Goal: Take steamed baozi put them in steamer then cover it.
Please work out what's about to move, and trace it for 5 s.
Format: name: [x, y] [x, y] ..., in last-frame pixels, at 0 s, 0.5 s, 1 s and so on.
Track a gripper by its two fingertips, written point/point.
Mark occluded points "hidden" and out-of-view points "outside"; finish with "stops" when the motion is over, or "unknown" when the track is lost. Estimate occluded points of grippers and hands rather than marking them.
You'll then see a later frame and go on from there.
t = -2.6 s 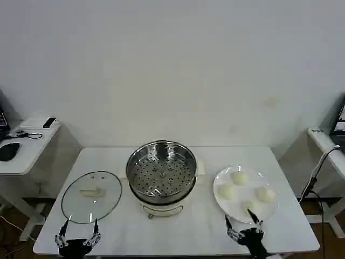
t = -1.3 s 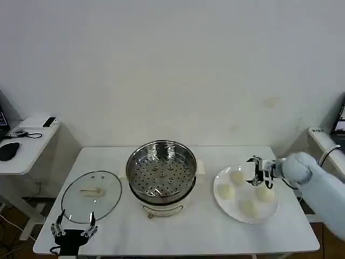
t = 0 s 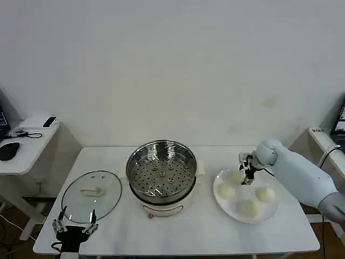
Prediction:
white baozi: [240, 178] [226, 162] [211, 146] [197, 129] [171, 142] [160, 153] [160, 156] stops
robot's left gripper: [71, 204]/[95, 207] [70, 202]/[95, 205] [68, 201]/[92, 204] [63, 200]/[88, 202] [58, 201]/[84, 202] [57, 200]/[83, 201] [58, 200]/[84, 201] [57, 196]/[83, 197] [64, 191]/[89, 193] [67, 191]/[91, 193] [66, 193]/[90, 196]
robot's right gripper: [240, 185]/[239, 173] [242, 178]/[241, 167] [225, 148]/[224, 136] [188, 139]/[183, 128] [168, 151]/[159, 142] [164, 161]/[153, 155] [167, 161]/[152, 153] [179, 147]/[165, 135] [226, 162]/[218, 146] [238, 192]/[232, 175] [228, 200]/[223, 184]

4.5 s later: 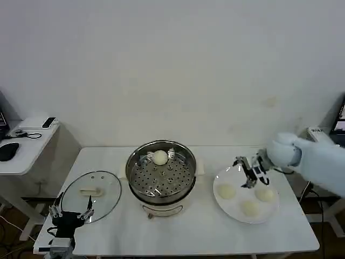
white baozi: [226, 191] [226, 191] [226, 191] [225, 189] [233, 167] [204, 135] [178, 149] [152, 162] [141, 170] stops
robot's left gripper: [67, 191]/[91, 193] [66, 193]/[90, 196] [66, 193]/[90, 195] [66, 192]/[90, 195] [69, 189]/[93, 192] [67, 186]/[91, 189] [62, 185]/[87, 188] [61, 185]/[86, 187] [63, 185]/[88, 187] [65, 182]/[90, 184] [71, 183]/[95, 186]
robot's right gripper: [238, 192]/[232, 175] [228, 200]/[223, 184] [224, 200]/[221, 187] [226, 195]/[223, 183] [229, 167]/[227, 154] [188, 145]/[186, 131] [149, 167]/[148, 153] [137, 177]/[137, 164] [139, 178]/[138, 161] [167, 163]/[164, 145] [222, 175]/[217, 157]

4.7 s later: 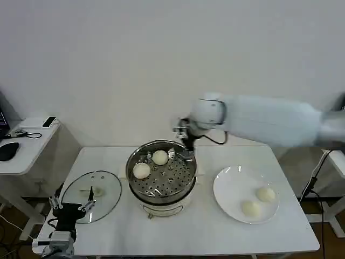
white baozi: [250, 208] [250, 208] [250, 208] [250, 207] [250, 207] [251, 204] [245, 179] [214, 148] [178, 149] [166, 166] [157, 180]
robot's left gripper: [67, 181]/[92, 184] [72, 186]/[97, 189] [72, 187]/[96, 190] [69, 188]/[93, 191] [69, 189]/[93, 192] [69, 189]/[93, 192] [69, 186]/[93, 190] [65, 186]/[90, 188] [60, 186]/[86, 188] stops
robot's right gripper: [191, 163]/[186, 145] [237, 188]/[231, 169] [255, 211]/[249, 192] [254, 218]/[248, 200] [250, 217]/[246, 201] [250, 214]/[246, 201] [247, 185]/[244, 171] [208, 149]/[204, 135] [165, 165]/[156, 152] [160, 183]/[148, 174] [165, 189]/[149, 180]

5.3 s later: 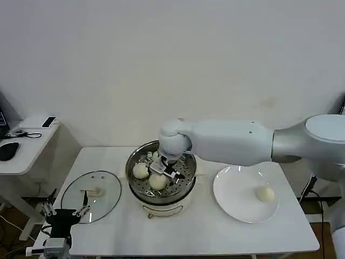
white baozi: [265, 194] [265, 194] [265, 194] [265, 194] [265, 194] [265, 193] [262, 186] [258, 173] [217, 148] [181, 151] [170, 162]
robot's left gripper: [60, 187]/[86, 188] [61, 184]/[87, 186] [66, 180]/[92, 183] [70, 184]/[94, 188] [70, 186]/[94, 190] [69, 187]/[93, 190] [68, 187]/[93, 190] [69, 186]/[93, 189] [68, 185]/[93, 188] [65, 186]/[90, 189] [64, 186]/[89, 189]
robot's right gripper: [166, 190]/[150, 180] [174, 169]/[159, 156] [221, 163]/[212, 147] [254, 189]/[249, 172] [268, 201]/[264, 184] [267, 203]/[264, 187] [266, 201]/[263, 188] [255, 178]/[253, 165] [213, 152]/[212, 138] [174, 159]/[173, 145] [168, 173]/[168, 159]

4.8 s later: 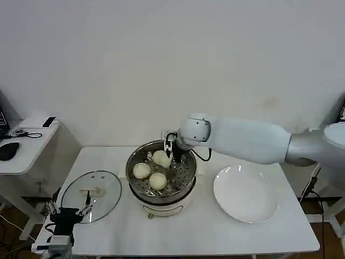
white baozi: [168, 161] [173, 165] [177, 169] stops
robot's left gripper: [64, 186]/[89, 189] [64, 187]/[89, 189] [65, 187]/[90, 189] [65, 186]/[89, 189] [62, 188]/[86, 190] [60, 185]/[81, 192] [71, 199]/[79, 209] [78, 196]/[81, 207] [84, 188]/[87, 199] [90, 183]/[92, 194] [93, 181]/[94, 187]
robot's right gripper: [167, 170]/[167, 156] [172, 174]/[172, 161] [177, 178]/[176, 161] [173, 165]/[174, 147] [163, 139]/[170, 121] [199, 128]/[217, 116] [257, 161]/[280, 156] [274, 180]/[298, 178] [279, 189]/[304, 189] [281, 195]/[306, 195] [281, 197]/[306, 197]

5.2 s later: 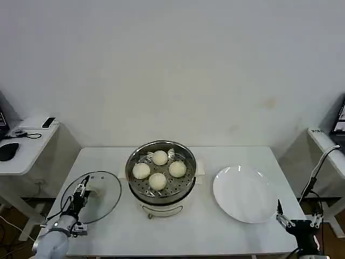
glass lid with cream handle: [92, 197] [87, 194] [78, 190] [71, 179] [98, 168] [128, 163] [149, 164] [158, 166] [161, 168] stops
robot's left gripper: [92, 183]/[92, 183] [90, 182]/[90, 182] [81, 176]/[81, 176] [71, 163]/[71, 163] [94, 149]/[94, 149] [127, 146]/[127, 146] [152, 146]/[152, 146] [162, 151]/[162, 151] [164, 153]/[164, 153] [164, 146]/[166, 159] [157, 150]/[160, 164]
robot's right gripper: [282, 197]/[307, 197] [282, 197]/[307, 197] [280, 197]/[305, 196] [275, 199]/[300, 197] [268, 200]/[291, 197] [257, 202]/[279, 198] [249, 204]/[270, 200] [246, 206]/[266, 202] [243, 207]/[263, 202] [242, 207]/[261, 202] [240, 208]/[260, 203]

